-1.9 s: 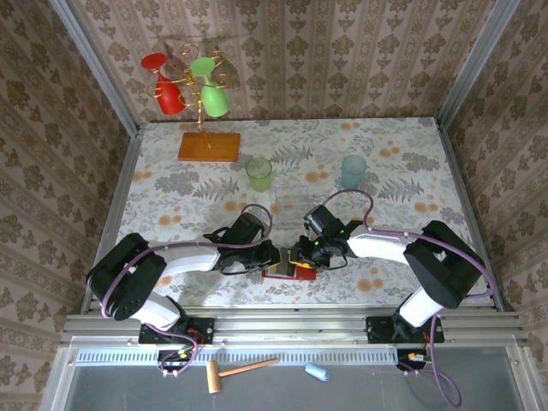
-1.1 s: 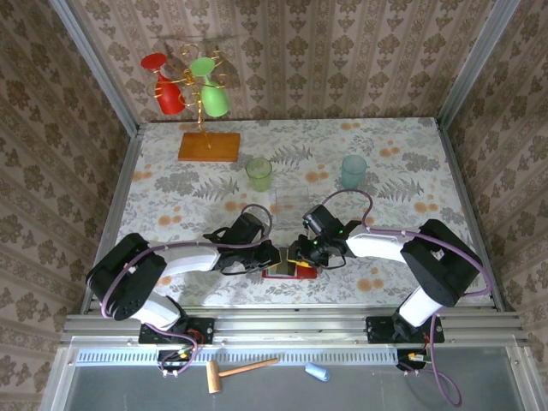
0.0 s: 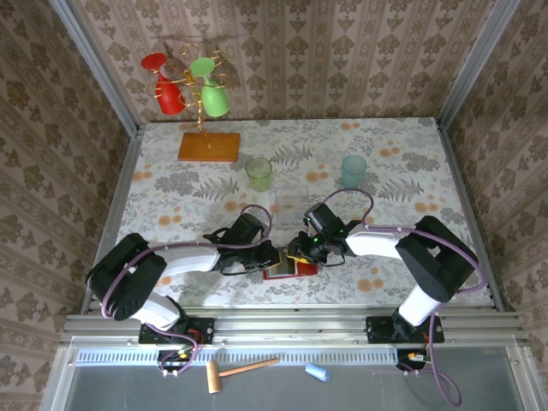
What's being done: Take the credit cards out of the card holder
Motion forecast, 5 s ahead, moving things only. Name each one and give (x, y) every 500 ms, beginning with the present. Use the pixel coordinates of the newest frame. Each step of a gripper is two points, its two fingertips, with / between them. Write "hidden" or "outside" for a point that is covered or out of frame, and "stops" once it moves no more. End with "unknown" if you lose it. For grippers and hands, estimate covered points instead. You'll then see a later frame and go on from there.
first black credit card: (286, 260) (286, 260) (286, 260) (286, 260) (287, 260) (287, 260) (288, 259) (294, 253) (300, 246) (303, 237) (300, 221)
robot's left gripper: (278, 262)/(279, 261) (277, 261)/(279, 260) (272, 260)/(274, 258) (273, 263)/(275, 262) (274, 264)/(276, 264) (274, 265)/(276, 264) (274, 265)/(276, 264) (271, 265)/(272, 264) (267, 263)/(271, 261) (259, 249)/(264, 246) (248, 246)/(252, 243)
robot's right gripper: (289, 254)/(295, 257) (289, 254)/(295, 256) (297, 257)/(303, 259) (298, 260)/(303, 262) (293, 255)/(298, 258) (292, 256)/(296, 258) (293, 256)/(295, 257) (299, 253)/(301, 254) (305, 249)/(305, 249) (310, 236)/(310, 236) (304, 216)/(304, 216)

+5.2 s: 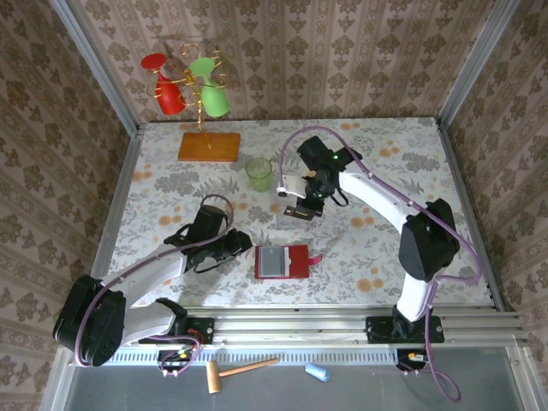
robot's left gripper: (246, 247)/(251, 244) (245, 246)/(250, 243) (243, 246)/(248, 243) (243, 248)/(247, 245) (242, 249)/(247, 246) (242, 249)/(247, 246) (242, 249)/(247, 246) (242, 250)/(247, 247) (245, 249)/(250, 246) (260, 240)/(265, 237) (263, 244)/(267, 242)
robot's right gripper: (299, 209)/(299, 209) (292, 202)/(292, 202) (296, 205)/(296, 205) (298, 204)/(298, 204) (300, 205)/(300, 205) (299, 208)/(299, 208) (300, 216)/(300, 216) (299, 215)/(301, 209) (303, 210)/(309, 205) (306, 237)/(313, 234) (297, 245)/(304, 245)

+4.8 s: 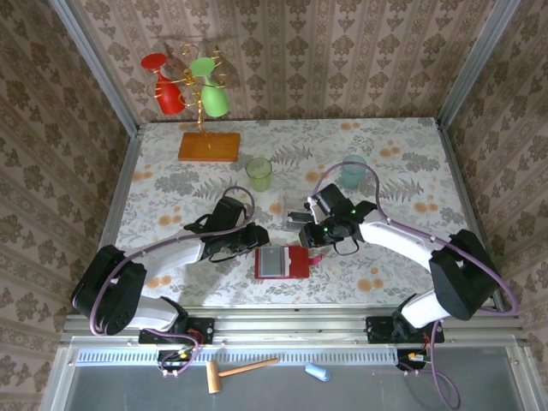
robot's left gripper: (264, 242)/(268, 239) (259, 250)/(263, 248) (255, 255)/(259, 252) (255, 255)/(259, 252) (256, 255)/(258, 254) (256, 257)/(257, 256) stops
robot's right gripper: (303, 241)/(311, 239) (291, 250)/(298, 251) (288, 265)/(295, 270) (303, 264)/(311, 270) (304, 250)/(313, 256) (293, 248)/(301, 252) (275, 251)/(283, 255) (267, 254)/(277, 257) (269, 257)/(279, 260) stops

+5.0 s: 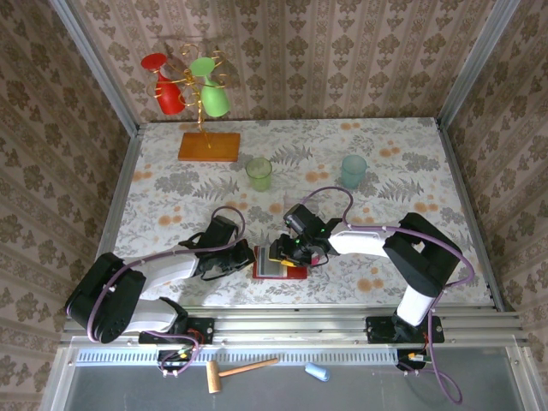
robot's left gripper: (254, 259)/(254, 259) (255, 256)/(257, 255) (263, 256)/(266, 254) (266, 256)/(268, 254) (267, 254)/(269, 253) (275, 248)/(280, 244) (284, 253)/(295, 246) (292, 255)/(304, 249) (293, 255)/(304, 249) (286, 247)/(297, 240) (269, 253)/(279, 247)
robot's right gripper: (272, 257)/(282, 261) (274, 257)/(284, 261) (274, 257)/(283, 261) (274, 256)/(283, 260) (279, 249)/(289, 253) (285, 245)/(295, 249) (297, 240)/(308, 245) (315, 236)/(326, 243) (317, 239)/(328, 246) (311, 242)/(321, 249) (295, 244)/(304, 249)

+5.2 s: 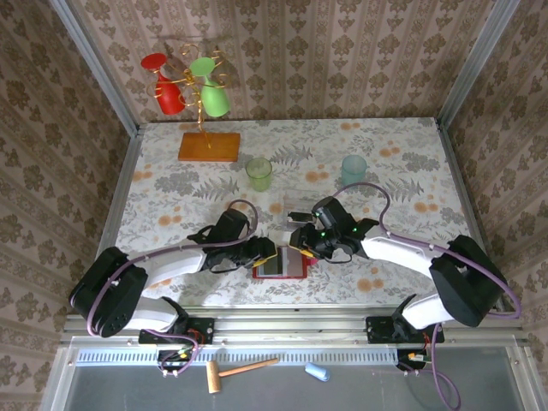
robot's left gripper: (266, 258)/(276, 252) (262, 259)/(271, 254) (261, 260)/(270, 255) (259, 260)/(268, 255) (259, 260)/(267, 255) (260, 260)/(268, 255) (259, 260)/(267, 255) (259, 257)/(267, 252) (263, 260)/(265, 258) stops
robot's right gripper: (291, 245)/(300, 250) (283, 249)/(292, 254) (275, 251)/(284, 255) (270, 250)/(278, 254) (271, 253)/(278, 256) (271, 253)/(279, 257) (274, 253)/(282, 256) (275, 246)/(283, 250) (284, 254)/(288, 256) (282, 255)/(286, 256) (281, 257)/(284, 259)

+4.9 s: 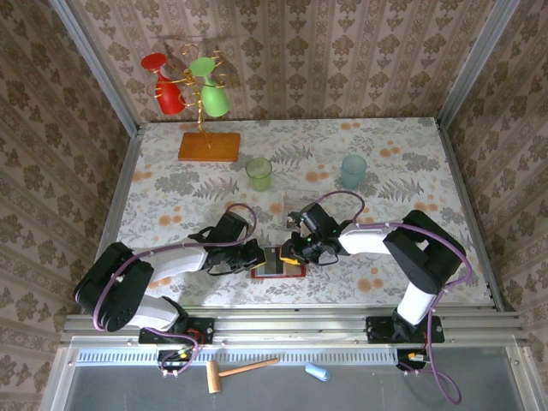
second black credit card: (274, 260) (275, 260) (276, 260) (280, 260) (286, 261) (292, 262) (296, 259) (300, 249) (306, 236) (306, 223) (302, 212)
robot's left gripper: (263, 261)/(265, 260) (264, 261)/(265, 260) (264, 261)/(265, 260) (262, 262)/(264, 261) (264, 263)/(266, 262) (266, 264)/(268, 263) (268, 264)/(271, 262) (259, 254)/(263, 251) (249, 247)/(253, 244) (249, 246)/(253, 243) (249, 242)/(254, 238)
robot's right gripper: (282, 257)/(285, 259) (281, 257)/(283, 259) (282, 257)/(283, 258) (287, 255)/(288, 255) (294, 257)/(295, 257) (299, 256)/(299, 256) (302, 254)/(302, 254) (302, 246)/(302, 246) (309, 231)/(309, 231) (308, 217)/(308, 217) (304, 203)/(304, 203)

